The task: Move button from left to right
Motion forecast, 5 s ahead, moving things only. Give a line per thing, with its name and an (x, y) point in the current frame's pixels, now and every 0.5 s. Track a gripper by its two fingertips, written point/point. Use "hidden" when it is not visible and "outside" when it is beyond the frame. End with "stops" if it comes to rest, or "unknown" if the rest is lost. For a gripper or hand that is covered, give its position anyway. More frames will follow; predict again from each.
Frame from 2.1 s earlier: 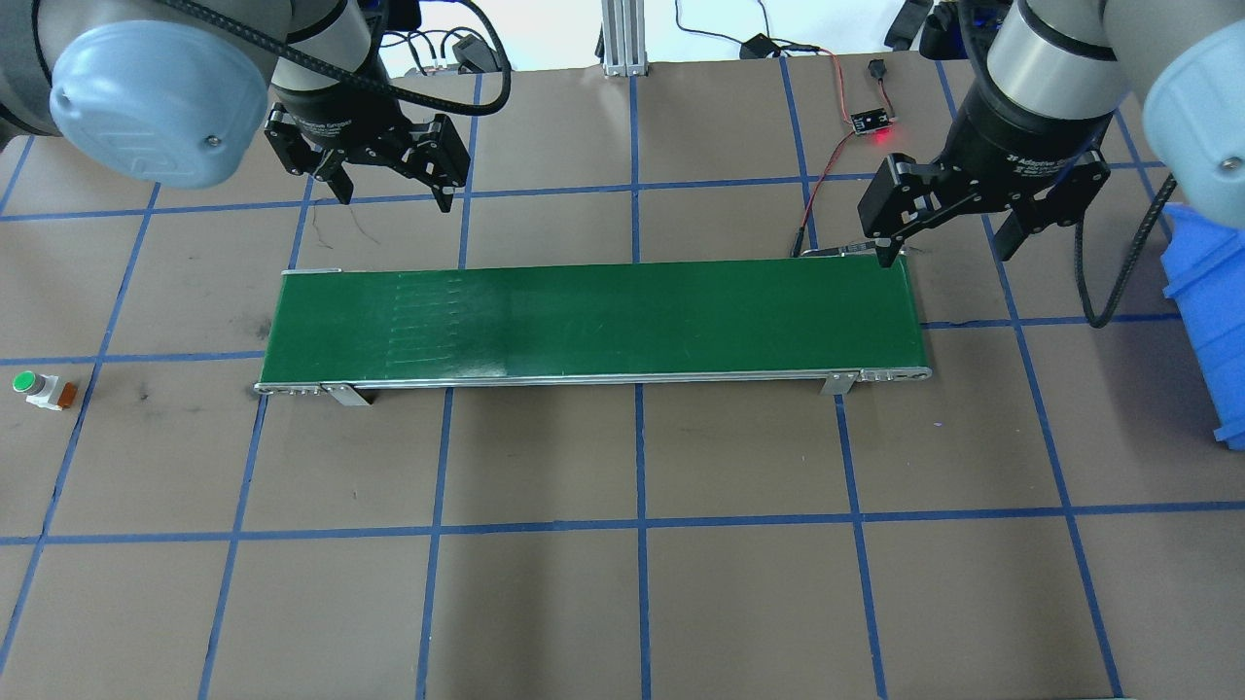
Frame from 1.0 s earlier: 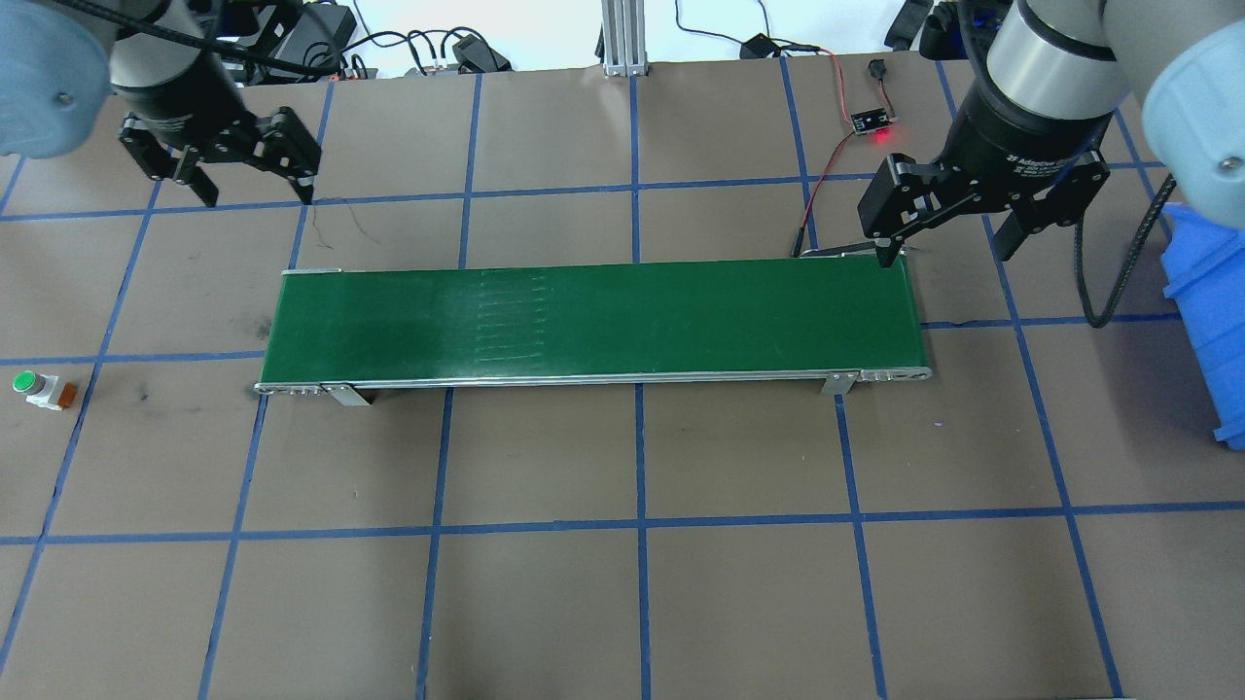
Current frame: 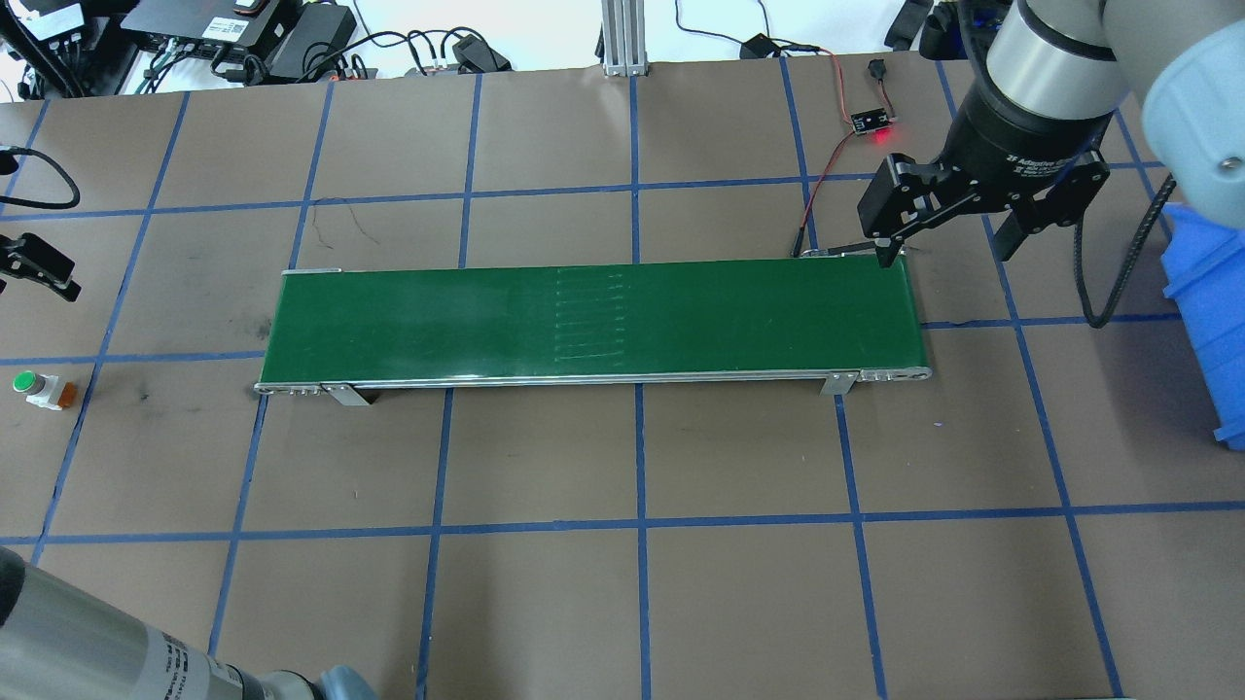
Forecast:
green-capped push button: (45, 391) (45, 391) (45, 391) (44, 391) (23, 400) (70, 347) (184, 281) (284, 270) (321, 272) (334, 283) (344, 296)
robot's left gripper: outside/(68, 292) outside/(54, 348) (20, 374)/(67, 378) (49, 389)/(64, 391) (23, 401)/(23, 401) (15, 340)/(15, 340) (182, 276)/(182, 276) (299, 270)/(299, 270) (327, 271)/(327, 271) (337, 282)/(337, 282) (322, 293)/(369, 291)

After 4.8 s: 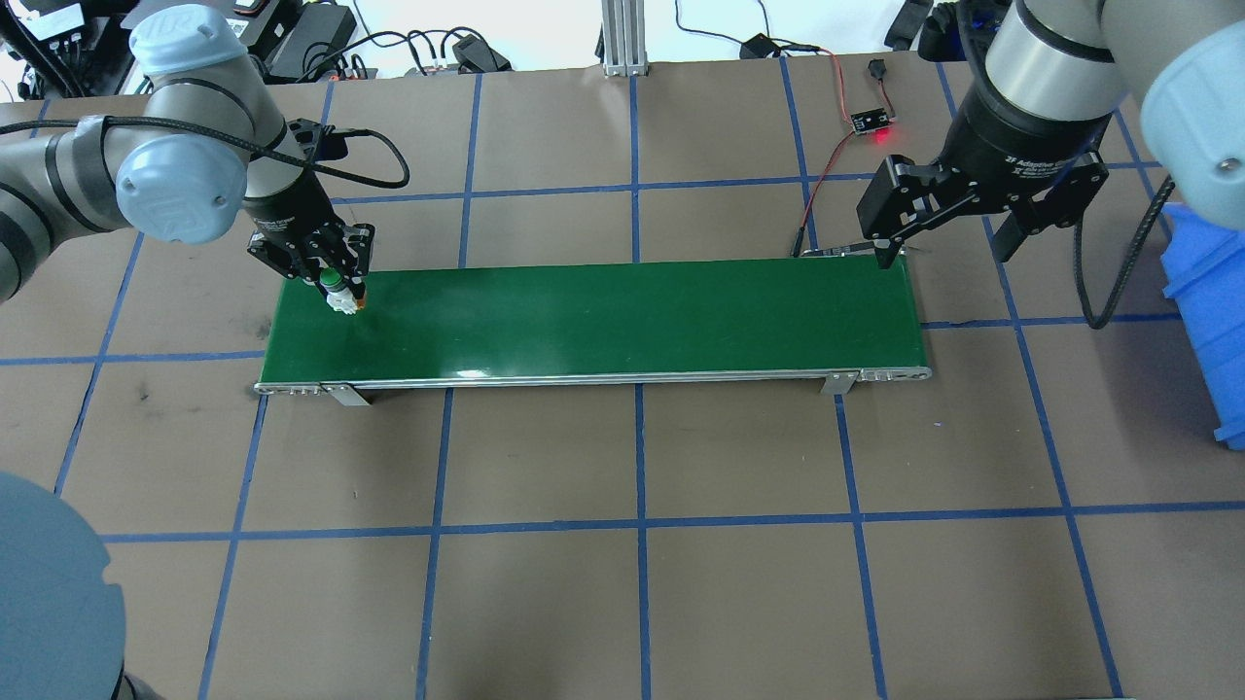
green-capped push button: (340, 292) (351, 301) (396, 301) (442, 300) (488, 298) (531, 296) (573, 296) (618, 294) (663, 294) (707, 292) (752, 290)
robot's left gripper: (344, 293)/(345, 293) (315, 297)/(385, 295) (355, 297)/(429, 293) (335, 258)/(425, 253) (312, 221)/(412, 217) (299, 210)/(403, 209) (292, 206)/(395, 206) (294, 200)/(396, 201) (293, 188)/(395, 190) stops
robot's right gripper: (884, 259)/(994, 254) (884, 259)/(994, 254) (884, 259)/(994, 254) (885, 259)/(995, 254) (871, 265)/(973, 257) (829, 258)/(912, 250) (789, 249)/(863, 247) (775, 239)/(844, 246) (771, 238)/(840, 252) (733, 242)/(802, 258) (725, 269)/(780, 278)

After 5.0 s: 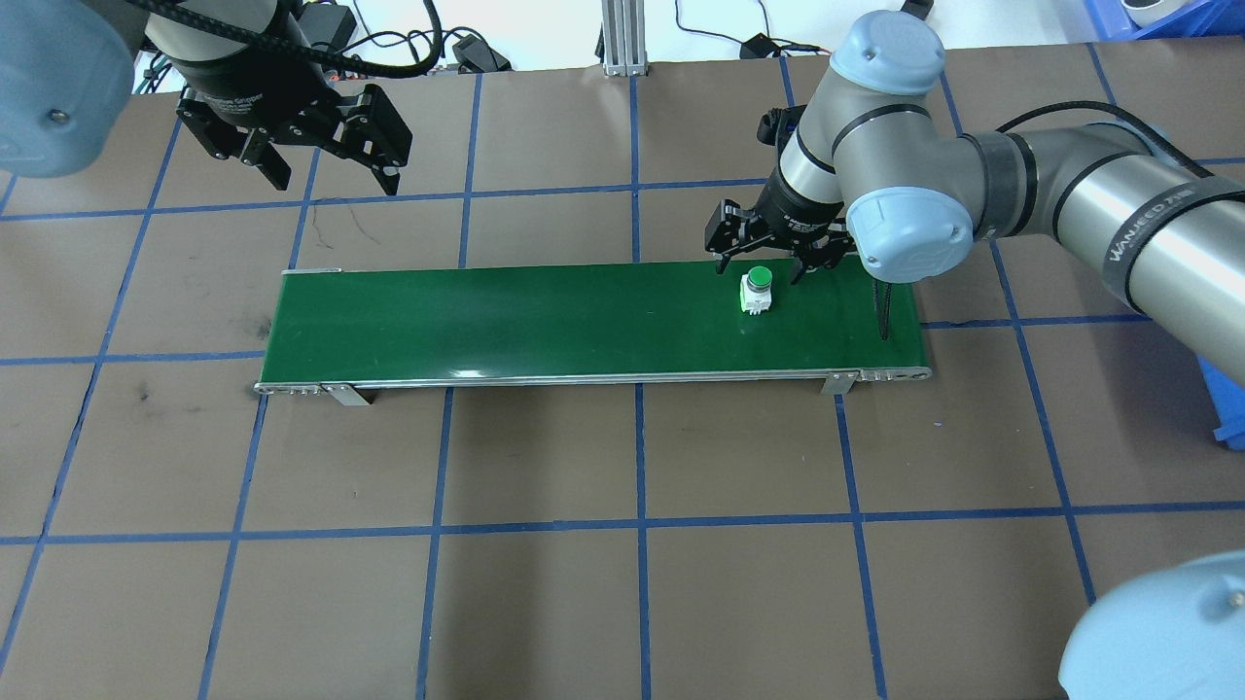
green-capped push button: (757, 290) (787, 291) (888, 251) (1113, 196) hidden hidden hidden hidden hidden hidden hidden
robot's right gripper: (729, 273)/(779, 281) (778, 296)/(778, 296) (877, 255)/(877, 255) (1107, 201)/(1107, 201) outside outside outside outside outside (1211, 218)/outside (920, 215)/(1023, 178)

